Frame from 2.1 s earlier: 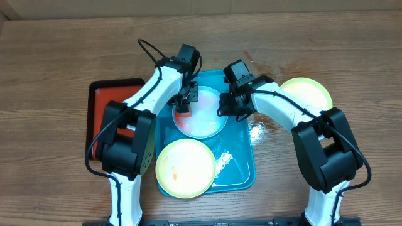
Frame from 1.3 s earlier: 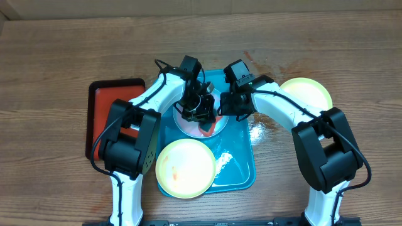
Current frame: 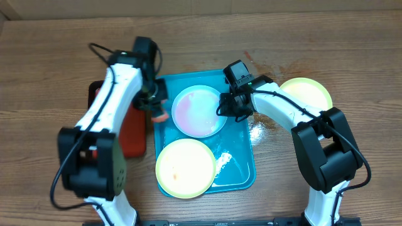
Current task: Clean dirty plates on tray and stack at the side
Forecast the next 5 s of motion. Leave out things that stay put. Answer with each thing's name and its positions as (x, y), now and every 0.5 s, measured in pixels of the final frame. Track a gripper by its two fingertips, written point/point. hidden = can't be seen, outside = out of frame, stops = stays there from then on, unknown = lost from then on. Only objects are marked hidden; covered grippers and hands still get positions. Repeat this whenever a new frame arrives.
light blue plate: (200, 111) (200, 111) (193, 106) (183, 97) (123, 94) (99, 97) (91, 96) (93, 86) (94, 80) (96, 77) (129, 79)
dark green and red sponge: (158, 114) (128, 126) (116, 131) stops
robot's left gripper: (155, 105)/(155, 105) (112, 126)/(112, 126) (95, 129)/(113, 118) (48, 159)/(67, 128) (52, 163)/(70, 132) stops
robot's right gripper: (228, 112)/(228, 112) (229, 113)/(229, 113) (230, 114)/(230, 114) (210, 86)/(210, 86) (144, 80)/(144, 80) (127, 80)/(127, 80) (124, 82)/(124, 82) (125, 73)/(125, 73) (128, 69)/(128, 69) (130, 67)/(130, 67) (147, 69)/(147, 69)

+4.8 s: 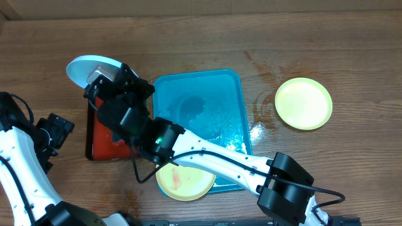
light blue plate: (97, 77) (177, 82) (257, 88) (317, 94) (303, 103) stops
yellow plate: (186, 170) (186, 170) (186, 170) (186, 170) (186, 170) (186, 170) (186, 170) (186, 170) (187, 170) (191, 159) (194, 122)
robot's left gripper: (52, 163)/(70, 132) (52, 163)/(70, 132) (52, 163)/(70, 132) (52, 163)/(70, 132) (52, 163)/(70, 132) (52, 163)/(70, 132) (52, 163)/(70, 132) (53, 163)/(70, 132) (53, 163)/(70, 131) (59, 160)/(76, 129) (76, 145)/(92, 121)
robot's right gripper: (131, 67)/(131, 67) (192, 59)/(192, 59) (310, 59)/(310, 60) (340, 113)/(341, 115) (299, 101)/(312, 108) (222, 140)/(238, 135) (219, 166)/(232, 158) (221, 173)/(231, 166) (207, 156)/(216, 148) (216, 152)/(216, 152) (223, 106)/(223, 106)

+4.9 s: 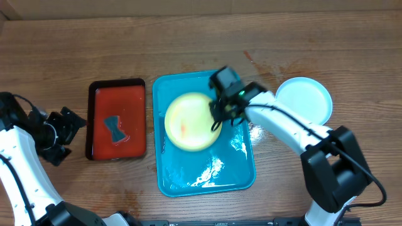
yellow plate: (193, 122) (196, 123) (198, 124) (198, 124) (198, 124) (198, 124) (198, 124) (199, 123) (202, 121) (205, 118) (207, 116)
dark green and red sponge: (116, 129) (116, 129) (116, 129) (116, 131) (107, 121) (107, 121) (127, 111) (177, 100) (185, 104) (192, 107) (198, 112)
robot's left gripper: (72, 149)/(88, 122) (82, 139)/(103, 121) (99, 132)/(110, 124) (116, 132)/(116, 132) (105, 116)/(106, 116) (105, 118)/(105, 118) (129, 101)/(129, 101) (184, 100)/(184, 100) (205, 115)/(205, 115) (179, 122)/(179, 122) (212, 107)/(213, 107)
robot's right gripper: (220, 111)/(220, 111) (221, 114)/(226, 113) (221, 110)/(228, 108) (222, 119)/(228, 117) (237, 108)/(245, 108) (228, 119)/(237, 117) (220, 125)/(227, 123) (227, 121)/(227, 121) (230, 119)/(231, 119) (230, 119)/(230, 119) (235, 117)/(235, 117)

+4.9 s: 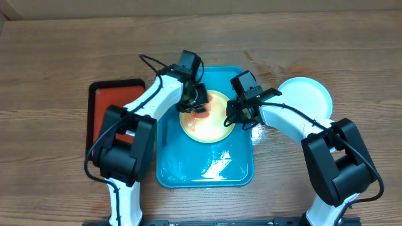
yellow plate: (207, 116) (208, 116) (208, 116) (211, 115) (212, 114) (211, 115) (210, 116) (210, 116) (210, 116) (204, 107) (137, 111)
dark green and red sponge: (199, 110) (196, 119) (194, 128) (204, 115) (217, 116) (210, 126) (176, 127) (117, 121) (121, 142) (118, 138) (117, 137)
robot's left gripper: (203, 105)/(204, 105) (219, 127)/(219, 126) (190, 128)/(190, 128) (198, 108)/(198, 108) (224, 113)/(224, 113) (213, 131)/(213, 130) (183, 124)/(183, 124) (110, 117)/(110, 117) (110, 136)/(119, 131) (80, 125)/(111, 107) (66, 128)/(100, 105)
robot's right gripper: (235, 117)/(235, 117) (235, 117)/(235, 117) (235, 117)/(235, 117) (235, 117)/(236, 117) (239, 116)/(239, 116) (238, 116)/(238, 116) (238, 116)/(238, 116) (238, 117)/(238, 117) (239, 117)/(239, 117) (236, 104)/(236, 104) (161, 92)/(161, 92)

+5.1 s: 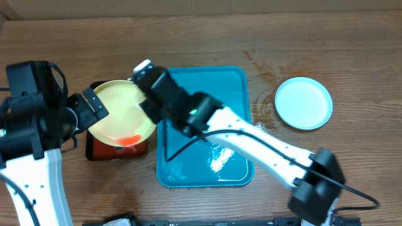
yellow plate: (121, 113) (114, 102) (105, 95) (105, 88) (106, 86) (108, 83) (126, 86) (202, 78) (308, 60) (305, 96) (304, 103)
robot's left gripper: (65, 129)/(99, 106) (55, 136)/(91, 112) stops
robot's right gripper: (152, 94)/(152, 94) (145, 87)/(145, 87) (140, 86)/(140, 86) (138, 80)/(138, 80) (140, 78)/(140, 78) (140, 77)/(140, 77) (154, 75)/(154, 75) (225, 46)/(225, 46) (334, 87)/(334, 87) (325, 111)/(333, 120) (272, 101)/(298, 107)

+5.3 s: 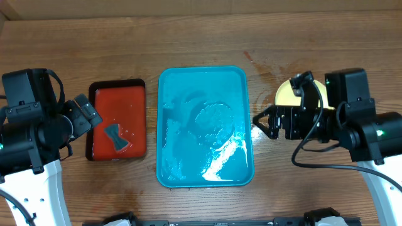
robot's left gripper: (53, 137)/(89, 113) (53, 137)/(89, 112) (53, 137)/(89, 112) (53, 137)/(89, 112) (53, 137)/(89, 112) (53, 137)/(89, 112) (56, 112)/(95, 91) (94, 121)/(131, 115) (113, 132)/(145, 131) (120, 132)/(151, 133) (120, 132)/(151, 133)
robot's right gripper: (255, 122)/(282, 120) (279, 105)/(314, 86) (270, 140)/(301, 122) (265, 143)/(295, 125) stops

